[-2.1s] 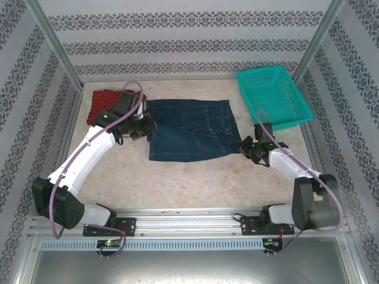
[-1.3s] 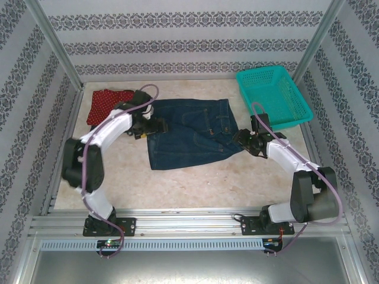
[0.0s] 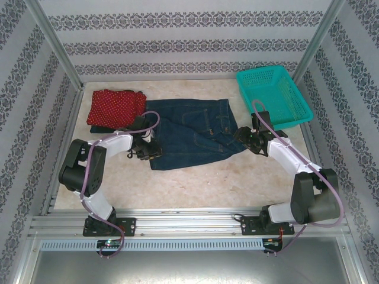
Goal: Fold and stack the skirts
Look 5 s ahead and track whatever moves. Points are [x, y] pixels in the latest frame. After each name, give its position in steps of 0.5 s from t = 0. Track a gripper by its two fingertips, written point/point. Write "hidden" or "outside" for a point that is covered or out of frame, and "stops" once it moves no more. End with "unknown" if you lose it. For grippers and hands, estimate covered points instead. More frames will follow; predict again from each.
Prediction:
dark blue denim skirt: [192, 133] [192, 131] [191, 131] [191, 131] [187, 115] [183, 100] [178, 85] [180, 116] [180, 142] [179, 144] [182, 149]
robot's left gripper: [156, 156]/[160, 155] [156, 144]/[156, 144] [155, 148]/[156, 147] [155, 147]/[155, 146] [129, 101]/[129, 101] [129, 57]/[129, 57] [127, 77]/[128, 77] [133, 162]/[133, 162] [124, 170]/[133, 163] [128, 161]/[145, 149] [139, 181]/[157, 171]
robot's right gripper: [238, 137]/[247, 143] [238, 141]/[246, 150] [241, 151]/[249, 160] [239, 151]/[239, 153] [255, 106]/[255, 107] [247, 70]/[247, 70] [240, 91]/[240, 92] [229, 167]/[229, 167] [232, 165]/[239, 172] [215, 147]/[230, 157] [201, 155]/[217, 165]

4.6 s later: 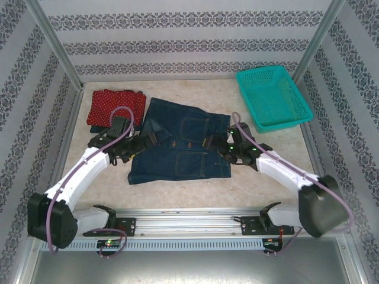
dark blue denim skirt: [179, 144] [182, 150] [184, 155] [184, 155] [184, 155] [184, 155] [184, 155] [184, 155] [185, 150] [186, 144] [184, 138]
robot's left gripper: [134, 153]/[152, 143] [138, 192]/[157, 182] [153, 145]/[173, 139] [175, 152]/[194, 148] [155, 150]/[173, 144] [151, 140]/[168, 131] [139, 137]/[157, 126] [166, 117]/[183, 111] [161, 115]/[177, 107] [160, 102]/[175, 94] [166, 91]/[182, 83]
robot's right gripper: [206, 145]/[221, 154] [204, 159]/[220, 169] [205, 155]/[222, 164] [203, 156]/[220, 165] [206, 155]/[221, 166] [206, 144]/[222, 154] [204, 142]/[221, 151] [211, 114]/[228, 123] [213, 116]/[228, 126] [210, 99]/[223, 111] [209, 84]/[224, 95]

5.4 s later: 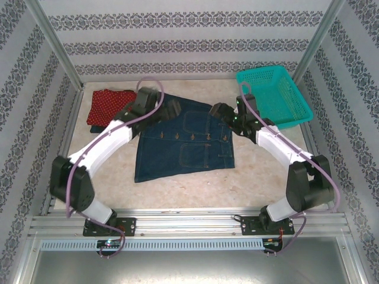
dark blue denim skirt: [184, 138] [184, 138] [184, 138] [184, 138] [184, 138] [183, 139] [184, 135] [182, 120] stops
robot's left gripper: [156, 114]/[175, 108] [125, 174]/[139, 160] [135, 184]/[142, 173] [137, 182]/[143, 171] [137, 183]/[141, 176] [137, 186]/[140, 181] [136, 167]/[137, 165] [139, 103]/[141, 103] [147, 90]/[148, 89] [142, 87]/[158, 79] [159, 102]/[173, 92]
robot's right gripper: [214, 111]/[228, 122] [217, 119]/[230, 131] [218, 124]/[232, 137] [227, 144]/[241, 157] [227, 158]/[239, 170] [226, 163]/[233, 170] [230, 160]/[230, 161] [234, 127]/[235, 128] [231, 114]/[231, 114] [225, 104]/[235, 114] [212, 102]/[225, 114]

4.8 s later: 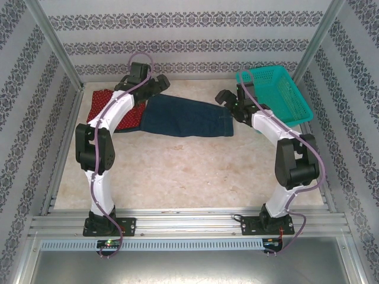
dark blue denim skirt: [185, 118] [186, 122] [187, 141] [186, 146] [185, 146] [185, 146] [186, 146] [186, 147] stops
robot's left gripper: [149, 94]/[165, 84] [158, 123]/[173, 114] [157, 151]/[173, 141] [154, 156]/[171, 146] [150, 156]/[166, 145] [154, 138]/[168, 126] [154, 146]/[169, 134] [148, 164]/[164, 152] [144, 148]/[161, 138] [142, 158]/[160, 150] [142, 158]/[159, 150]
robot's right gripper: [220, 98]/[233, 111] [210, 110]/[223, 122] [221, 129]/[236, 140] [202, 121]/[216, 131] [205, 120]/[219, 131] [197, 117]/[210, 128] [207, 128]/[222, 137] [212, 140]/[227, 149] [226, 143]/[240, 150] [222, 146]/[231, 152] [226, 149]/[226, 149]

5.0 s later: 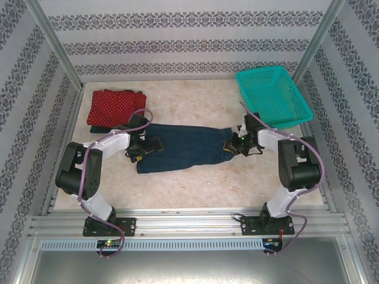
robot's left gripper: [142, 158]/[159, 150] [157, 157]/[175, 150] [159, 157]/[176, 149] [153, 150]/[170, 143] [162, 153]/[163, 153] [163, 153]/[164, 153] [153, 146]/[159, 143] [162, 143]/[167, 140] [172, 156]/[177, 153] [166, 140]/[179, 136] [161, 166]/[173, 163]
robot's right gripper: [225, 149]/[226, 149] [229, 133]/[231, 133] [193, 137]/[194, 137] [197, 148]/[199, 148] [195, 145]/[197, 145] [178, 148]/[180, 148] [169, 147]/[177, 148] [190, 132]/[191, 132] [196, 144]/[196, 145] [197, 140]/[205, 144] [202, 148]/[211, 155]

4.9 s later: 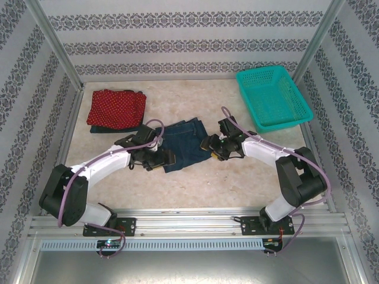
dark blue denim skirt: [182, 145] [181, 145] [185, 148] [191, 150] stops
robot's left gripper: [161, 165]/[173, 162] [165, 168]/[175, 167] [170, 169]/[170, 169] [157, 170]/[172, 169] [180, 148]/[191, 144] [169, 152]/[179, 144] [175, 134]/[186, 125] [175, 144]/[186, 133] [168, 148]/[180, 137] [177, 132]/[190, 122] [185, 142]/[197, 132]
robot's right gripper: [203, 147]/[211, 154] [201, 150]/[209, 157] [211, 157]/[211, 157] [219, 150]/[228, 155] [208, 150]/[209, 150] [212, 156]/[215, 157] [200, 136]/[206, 138] [191, 131]/[192, 131] [201, 129]/[210, 128] [217, 142]/[217, 143] [212, 151]/[212, 151]

